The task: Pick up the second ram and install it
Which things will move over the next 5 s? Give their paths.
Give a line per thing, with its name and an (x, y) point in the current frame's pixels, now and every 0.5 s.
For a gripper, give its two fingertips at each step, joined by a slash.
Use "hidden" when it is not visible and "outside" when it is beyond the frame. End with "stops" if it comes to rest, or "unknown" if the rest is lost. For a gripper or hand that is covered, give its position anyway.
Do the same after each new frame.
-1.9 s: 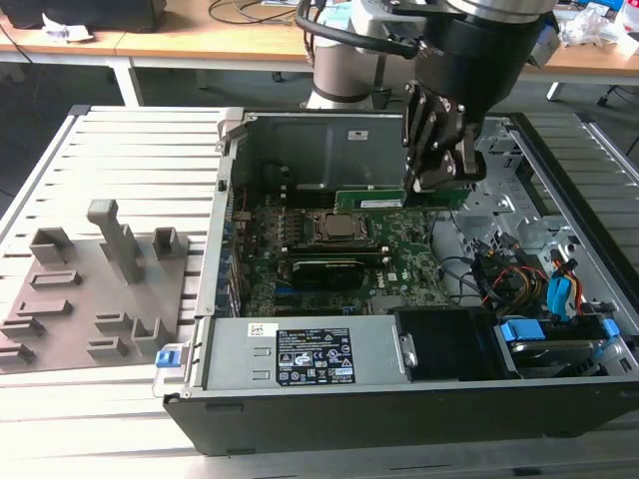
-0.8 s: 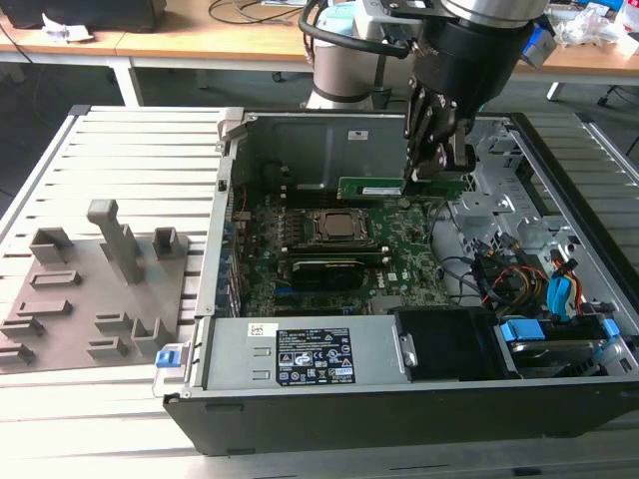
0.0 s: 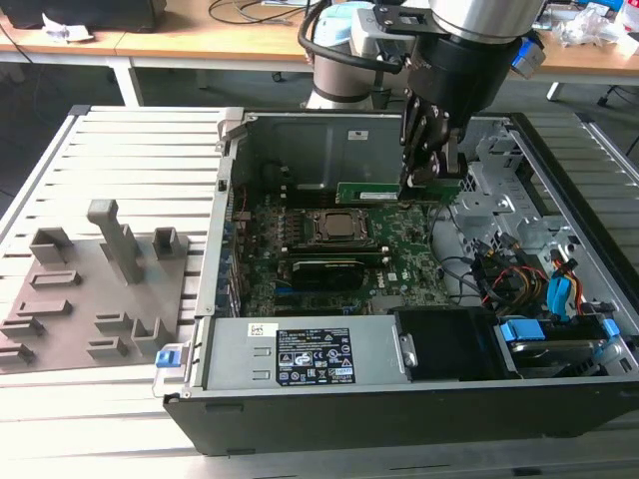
green RAM stick: (397, 193) (396, 198) (395, 202) (394, 203) (394, 205) (393, 206) (392, 207) (391, 209) (390, 212) (388, 217) (386, 222)
gripper: (406, 196)/(407, 198) (405, 202)/(406, 205) (404, 205)/(405, 207) (404, 205)/(405, 207) (403, 206)/(404, 209) (401, 209)/(402, 212) (400, 211)/(401, 214) (399, 213)/(400, 215) (398, 215)/(399, 218) (397, 220)/(398, 222) (396, 226)/(396, 228)

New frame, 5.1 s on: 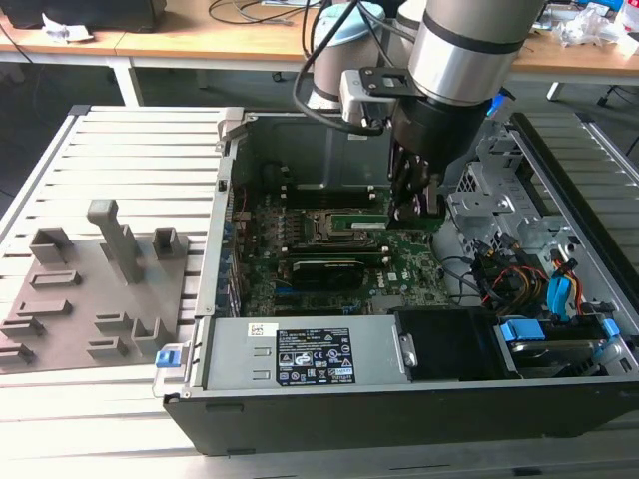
green RAM stick: (385, 223) (384, 216) (382, 212) (380, 213) (378, 214) (376, 214) (366, 221) (354, 230) (343, 239) (340, 242) (338, 243)
gripper: (395, 226)/(396, 229) (391, 216)/(391, 218) (389, 215)/(390, 218) (387, 218)/(387, 220) (384, 218)/(385, 220) (382, 217)/(382, 219) (374, 223)/(374, 225) (352, 232)/(353, 234) (347, 243)/(348, 245) (345, 247)/(346, 249) (343, 247)/(343, 249)

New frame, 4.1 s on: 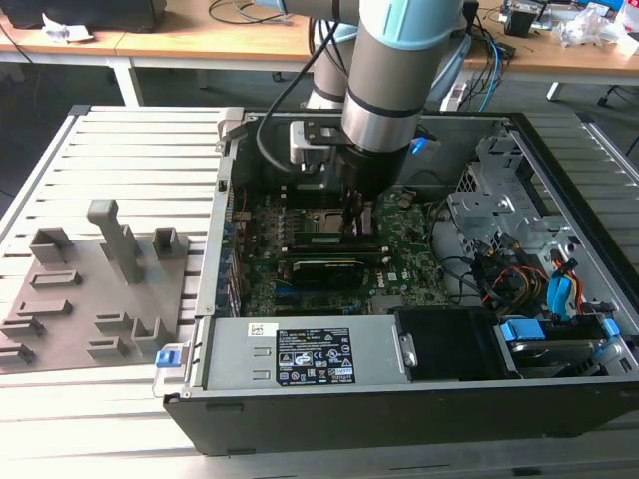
gripper: (347, 244)/(347, 246) (345, 247)/(345, 249) (343, 248)/(343, 250) (342, 249)/(343, 252) (343, 250)/(344, 252) (343, 251)/(343, 253) (343, 249)/(344, 255) (345, 226)/(346, 226) (346, 222)/(346, 222) (350, 222)/(350, 223) (370, 230)/(370, 230)

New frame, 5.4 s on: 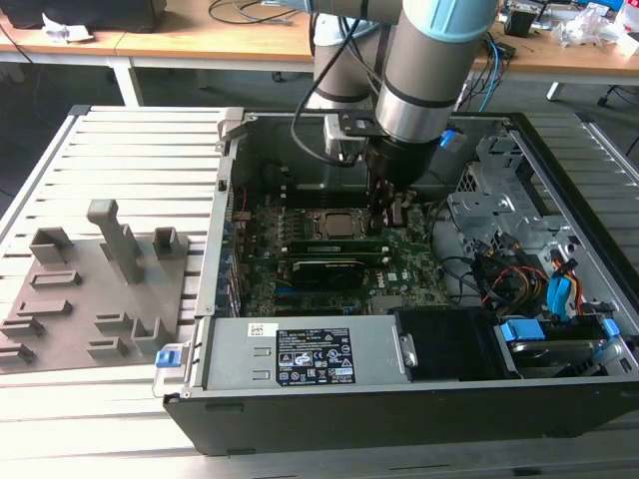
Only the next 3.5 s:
gripper: (373, 236)/(373, 236) (376, 244)/(376, 244) (370, 240)/(370, 240) (346, 241)/(346, 241) (318, 242)/(318, 242) (307, 245)/(307, 246) (306, 248)/(306, 248) (310, 243)/(310, 244)

